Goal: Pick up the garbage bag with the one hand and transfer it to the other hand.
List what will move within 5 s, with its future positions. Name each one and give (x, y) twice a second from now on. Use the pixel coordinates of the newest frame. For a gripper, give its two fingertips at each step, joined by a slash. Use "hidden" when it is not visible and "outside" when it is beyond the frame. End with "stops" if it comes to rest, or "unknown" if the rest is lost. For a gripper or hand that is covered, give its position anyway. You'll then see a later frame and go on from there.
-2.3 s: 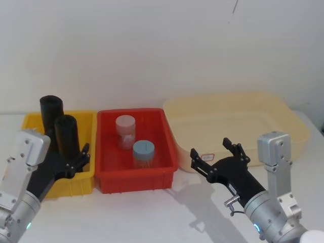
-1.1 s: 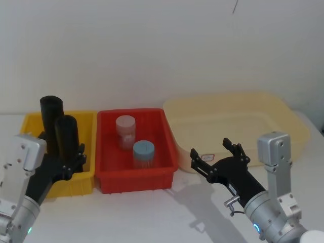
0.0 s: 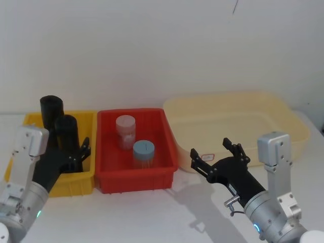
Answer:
black garbage bag roll: (69, 145) (70, 144) (75, 134) (93, 111) (127, 93) (168, 94) (196, 103) (203, 107) (204, 109) stops
left gripper: (45, 130)/(87, 139) (51, 126)/(86, 133) (63, 116)/(87, 121) (83, 93)/(105, 98) (119, 76)/(140, 81) (161, 76)/(181, 83) (190, 84)/(210, 92) (199, 87)/(218, 96) (200, 88)/(219, 97) stops
right gripper: (193, 151)/(225, 140) (193, 151)/(225, 140) (194, 151)/(226, 140) (195, 151)/(228, 140) (195, 151)/(228, 140) (195, 151)/(228, 140) (195, 151)/(228, 140) (193, 151)/(226, 140) (192, 147)/(225, 137) (189, 143)/(222, 133) (185, 135)/(218, 128)

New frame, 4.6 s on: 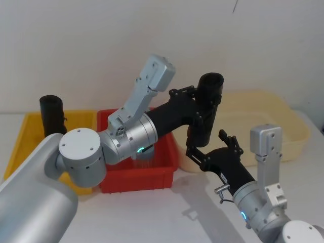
black garbage bag roll: (205, 110) (205, 110) (205, 110) (206, 110) (213, 110) (233, 105) (255, 99) (254, 114) (257, 122) (259, 126) hidden
left gripper: (201, 89)/(220, 98) (201, 89)/(220, 98) (201, 89)/(220, 98) (202, 88)/(221, 99) (203, 83)/(225, 102) (203, 83)/(229, 104) (202, 83)/(230, 105) (200, 81)/(228, 104) (190, 76)/(219, 99) (164, 73)/(195, 96) (129, 77)/(163, 100)
right gripper: (189, 142)/(221, 132) (184, 133)/(217, 127) (186, 129)/(212, 126) (187, 126)/(211, 125) (192, 124)/(215, 123) (211, 119)/(234, 116) (237, 107)/(261, 106) (249, 104)/(281, 99) (241, 99)/(273, 92) (223, 107)/(254, 97) (196, 125)/(224, 112)

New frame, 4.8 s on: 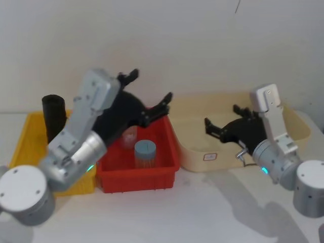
left gripper: (137, 72)/(171, 95) (117, 84)/(152, 106) (97, 96)/(133, 117) (77, 108)/(114, 128) stops
right gripper: (207, 120)/(235, 107) (180, 133)/(208, 118) (154, 147)/(181, 129) (128, 160)/(153, 140) (127, 158)/(152, 138) (126, 157)/(150, 135) (128, 155)/(152, 134) (131, 152)/(156, 133) (133, 153)/(156, 135) (134, 155)/(155, 138) (138, 149)/(154, 137)

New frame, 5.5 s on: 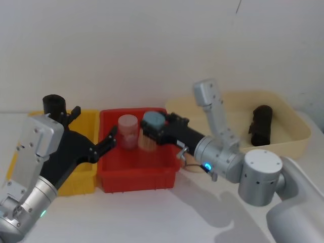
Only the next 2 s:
toothpick jar with blue lid: (151, 131) (176, 98) (205, 95) (216, 132) (217, 133)
right gripper: (142, 123)/(161, 114) (169, 87)/(189, 82) (197, 85)/(219, 80) (207, 107)/(230, 101) (205, 112)/(234, 106)

